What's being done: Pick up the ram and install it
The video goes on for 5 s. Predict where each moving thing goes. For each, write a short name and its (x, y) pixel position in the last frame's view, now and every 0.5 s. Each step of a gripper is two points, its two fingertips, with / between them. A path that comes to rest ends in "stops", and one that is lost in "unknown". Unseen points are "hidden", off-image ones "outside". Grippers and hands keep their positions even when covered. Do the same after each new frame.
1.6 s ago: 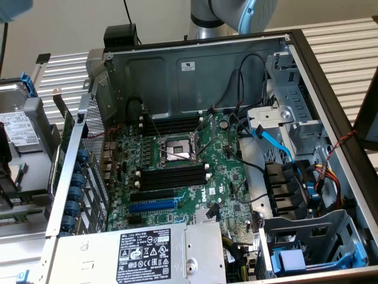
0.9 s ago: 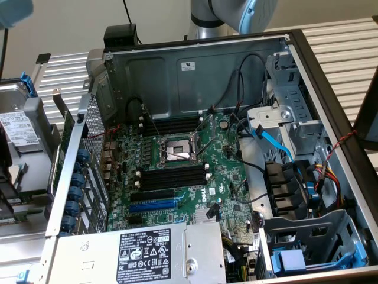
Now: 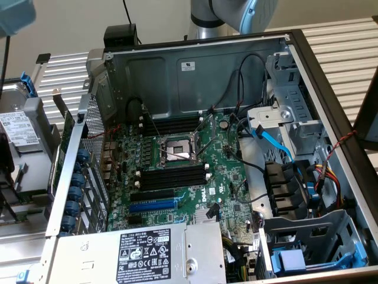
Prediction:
black robot gripper: (18, 201)/(16, 220) (20, 203)/(17, 222) (22, 206)/(19, 223) (22, 207)/(20, 223) (23, 207)/(21, 224) stops

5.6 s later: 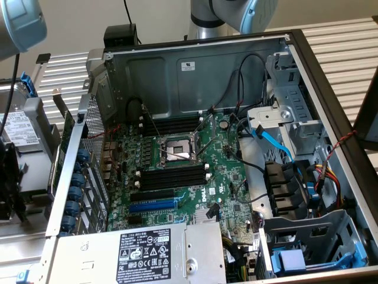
green RAM stick: (8, 219) (8, 219) (8, 218) (7, 214) (5, 206) (3, 199) (3, 191) (3, 184) (2, 176) (2, 166) (3, 153)
black robot gripper: (23, 211)/(22, 221) (23, 213)/(22, 219) (23, 214)/(22, 216) (21, 210)/(20, 213) (16, 203)/(15, 206) (12, 199)/(12, 202) outside outside outside outside outside

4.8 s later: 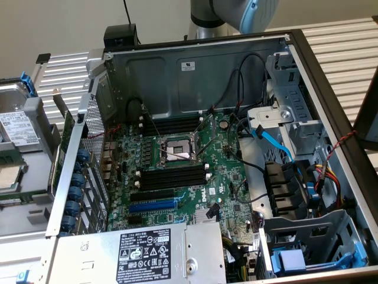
green RAM stick: (2, 158) (3, 145) (3, 130) (4, 115) (6, 101) (15, 95) (24, 90) (34, 85) (51, 83) (67, 81) (82, 79)
black robot gripper: outside outside outside outside (8, 98)/(7, 102) (21, 93)/(19, 97) (33, 88)/(31, 91) (46, 83)/(45, 86) (62, 81)/(61, 84) (78, 79)/(77, 82) (94, 77)/(93, 80)

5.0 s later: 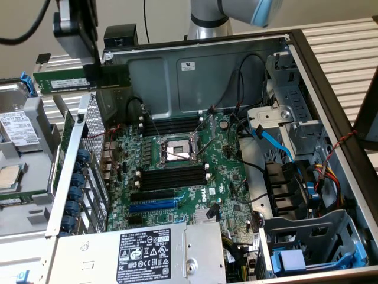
green RAM stick: (82, 79) (98, 77) (110, 75) (120, 72) (128, 67) (136, 64) (144, 62) (146, 62) (149, 63) (151, 64) (152, 67)
black robot gripper: (94, 77)/(93, 80) (110, 74)/(109, 78) (122, 72)/(122, 76) (132, 69)/(132, 73) (139, 64)/(139, 68) (147, 61)/(147, 65) (155, 60)/(155, 63) (158, 60)/(158, 64) (161, 60)/(161, 64) (163, 62)/(163, 65) (164, 65)/(164, 68)

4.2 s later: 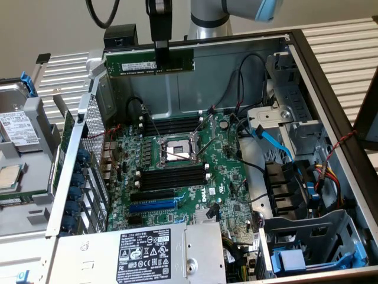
green RAM stick: (151, 63) (152, 66) (153, 68) (154, 71) (155, 74) (158, 79) (160, 84) (162, 87) (163, 89) (164, 91) (165, 96)
black robot gripper: (162, 60)/(162, 64) (163, 63)/(163, 67) (164, 66)/(164, 69) (166, 68)/(166, 72) (167, 71)/(167, 75) (169, 76)/(169, 80) (172, 81)/(172, 85) (173, 85)/(173, 88) (174, 86)/(174, 90) (175, 89)/(175, 92) (175, 94)/(175, 97)

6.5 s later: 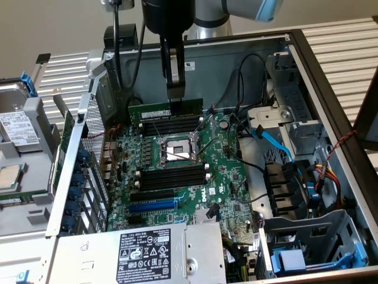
green RAM stick: (166, 111) (167, 116) (168, 121) (169, 128) (169, 133) (170, 139) (170, 144) (171, 148) (170, 150) (170, 154) (171, 156)
black robot gripper: (176, 109)/(176, 113) (177, 115)/(177, 118) (177, 120)/(177, 124) (178, 127)/(178, 130) (179, 133)/(179, 136) (180, 138)/(180, 142) (180, 143)/(180, 147) (181, 147)/(181, 150) (180, 150)/(180, 153) (180, 153)/(180, 156) (181, 154)/(181, 158)

